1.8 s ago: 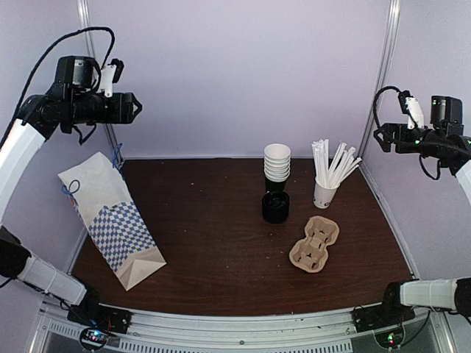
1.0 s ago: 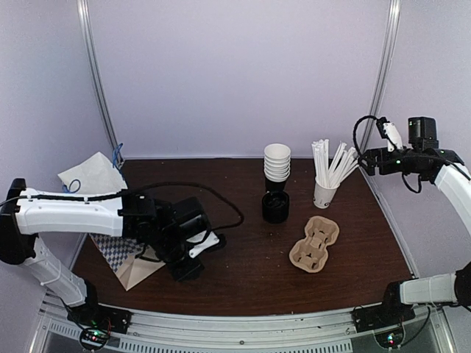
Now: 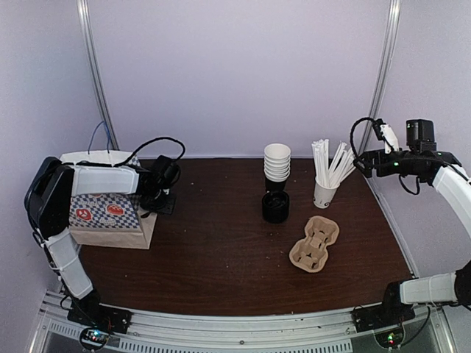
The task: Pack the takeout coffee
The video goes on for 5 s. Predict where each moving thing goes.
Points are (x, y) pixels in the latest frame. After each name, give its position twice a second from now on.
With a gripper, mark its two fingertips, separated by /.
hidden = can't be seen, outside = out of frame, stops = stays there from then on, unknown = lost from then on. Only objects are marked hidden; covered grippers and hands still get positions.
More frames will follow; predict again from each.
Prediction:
robot's left gripper: (163, 208)/(163, 208) (204, 183)/(217, 189) (203, 189)/(225, 201) (207, 190)/(227, 201) (207, 191)/(227, 201) (208, 191)/(227, 201) (210, 194)/(228, 203) (211, 187)/(232, 190) (237, 160)/(254, 149) (248, 156)/(262, 144) (250, 158)/(263, 146)
robot's right gripper: (353, 162)/(375, 158) (327, 162)/(337, 153) (281, 155)/(287, 146) (276, 161)/(280, 154) (276, 160)/(278, 156) (275, 161)/(276, 160) (274, 155)/(274, 155) (273, 145)/(273, 144) (271, 150)/(271, 150) (268, 148)/(268, 148) (268, 148)/(268, 148)

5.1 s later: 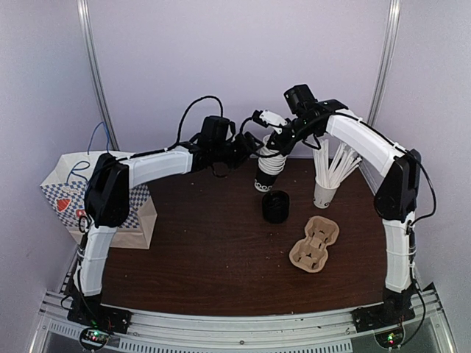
black paper coffee cup: (273, 152) (270, 140) (284, 119) (260, 210) (241, 238) (235, 246) (233, 250) stops
robot's left gripper: (250, 157)/(264, 146) (247, 166)/(261, 156) (238, 140)/(253, 132) (211, 136)/(228, 135) (211, 161)/(225, 165) (211, 162)/(225, 166) (211, 163)/(225, 167) stops
robot's right gripper: (268, 147)/(268, 147) (264, 137)/(264, 136) (282, 113)/(282, 113) (257, 215)/(257, 215) (237, 243)/(237, 243) (230, 247)/(230, 247) (227, 255)/(227, 243) (271, 206)/(272, 196) (284, 219)/(284, 207) (282, 212)/(281, 202) (279, 211)/(278, 203)

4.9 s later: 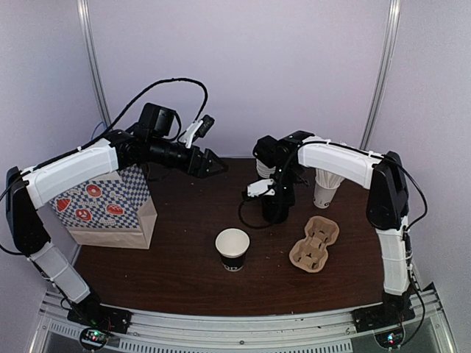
black plastic lid: (275, 200) (275, 200) (275, 200) (270, 180) (255, 167) (246, 168) (245, 168) (244, 168) (244, 169) (211, 195) (182, 244)
robot's left gripper: (214, 164)/(227, 169) (214, 165)/(228, 170) (216, 166)/(230, 172) (217, 172)/(231, 178) (218, 174)/(229, 196) (226, 165)/(242, 186) (233, 163)/(248, 183) (237, 163)/(251, 184) (239, 163)/(252, 184) (217, 179)/(231, 196) (174, 230)/(187, 248)
robot's right gripper: (279, 211)/(278, 203) (279, 214)/(279, 208) (278, 208)/(277, 206) (274, 192)/(274, 191) (254, 178)/(254, 178) (247, 176)/(246, 175) (246, 176)/(245, 175) (245, 175)/(245, 175) (245, 177)/(244, 176) (271, 164)/(270, 159) (281, 187)/(282, 182)

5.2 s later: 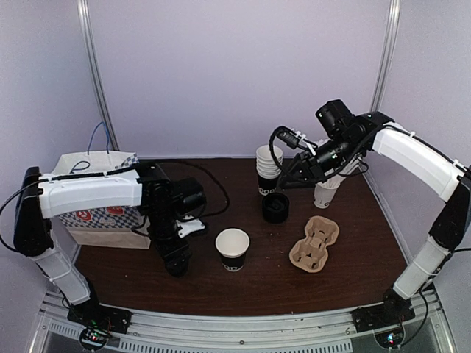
black plastic lid: (177, 265) (180, 283) (183, 283) (183, 283) (183, 283) (185, 274) (203, 234) (233, 233) (235, 239) stops
robot's left gripper: (168, 252)/(180, 269) (169, 270)/(183, 289) (163, 258)/(180, 275) (170, 267)/(186, 285) (176, 271)/(191, 290) (175, 270)/(188, 287) (196, 218)/(210, 237) (227, 225)/(238, 243) (230, 227)/(240, 246) (228, 230)/(238, 248) (231, 226)/(241, 245)
robot's right gripper: (281, 187)/(282, 181) (284, 189)/(284, 184) (285, 191)/(285, 185) (302, 206)/(303, 198) (302, 201)/(304, 193) (301, 201)/(303, 192) (301, 203)/(303, 194) stops

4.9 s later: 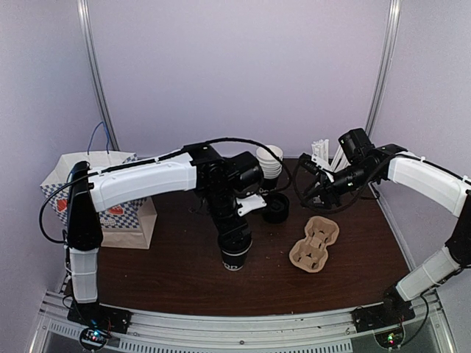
robot's right gripper: (302, 205)/(303, 196) (301, 205)/(303, 196) (301, 206)/(303, 197) (301, 206)/(302, 197) (287, 200)/(290, 198) (249, 227)/(253, 230) (241, 228)/(243, 232) (244, 233)/(245, 235) (245, 236)/(247, 239) (247, 241)/(248, 243) (246, 245)/(247, 248)

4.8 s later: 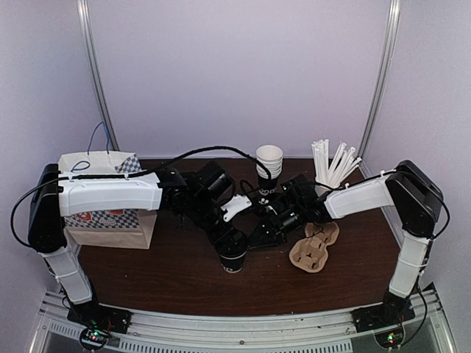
black paper coffee cup: (232, 252) (228, 255) (225, 255) (222, 255) (221, 254) (219, 250) (217, 249) stops
black plastic lid: (231, 242) (228, 249) (225, 248) (222, 247) (220, 245) (219, 241) (217, 240) stops
robot's left gripper: (232, 232)/(243, 251) (229, 230)/(242, 249) (208, 233)/(224, 249) (201, 233)/(218, 241) (203, 237)/(217, 240) (205, 229)/(220, 232) (208, 228)/(222, 230) (201, 228)/(219, 233) (193, 227)/(211, 234) (196, 237)/(212, 242) (201, 238)/(214, 242)
robot's right gripper: (246, 245)/(248, 248) (244, 250)/(246, 252) (241, 251)/(242, 253) (239, 247)/(240, 250) (237, 245)/(238, 247) (232, 247)/(233, 249) (231, 247)/(233, 249) (236, 241)/(240, 243) (234, 239)/(237, 240) (228, 239)/(232, 242) (229, 242)/(231, 244)

